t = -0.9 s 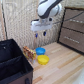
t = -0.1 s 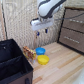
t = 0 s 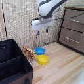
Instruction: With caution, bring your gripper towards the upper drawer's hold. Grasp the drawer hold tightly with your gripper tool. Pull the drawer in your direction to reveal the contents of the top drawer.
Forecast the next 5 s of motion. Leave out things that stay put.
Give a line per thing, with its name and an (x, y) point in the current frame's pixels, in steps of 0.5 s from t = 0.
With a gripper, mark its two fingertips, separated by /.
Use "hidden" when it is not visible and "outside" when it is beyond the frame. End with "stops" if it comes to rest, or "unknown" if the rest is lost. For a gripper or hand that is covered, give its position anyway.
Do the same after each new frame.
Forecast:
gripper: (47, 32)/(39, 34) (49, 31)/(42, 35) (51, 31)/(45, 36) (51, 31)/(46, 36) (51, 29)/(47, 36) (50, 24)/(47, 31) (55, 20)/(52, 28) (63, 17)/(60, 25) (70, 16)/(68, 24) (77, 16)/(74, 24) (81, 17)/(77, 25)

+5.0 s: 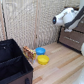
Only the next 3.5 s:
brown fabric drawer with rope handle: (75, 21) (75, 21) (75, 21) (73, 23) (72, 23) (71, 24) (70, 25) (69, 26)
gripper: (81, 17)/(77, 25) (80, 20)/(79, 23) (78, 21)/(78, 22) (73, 22)/(73, 24) (71, 23)/(71, 24) (69, 24)/(69, 25) (66, 25)/(65, 27) (66, 24)/(65, 29)

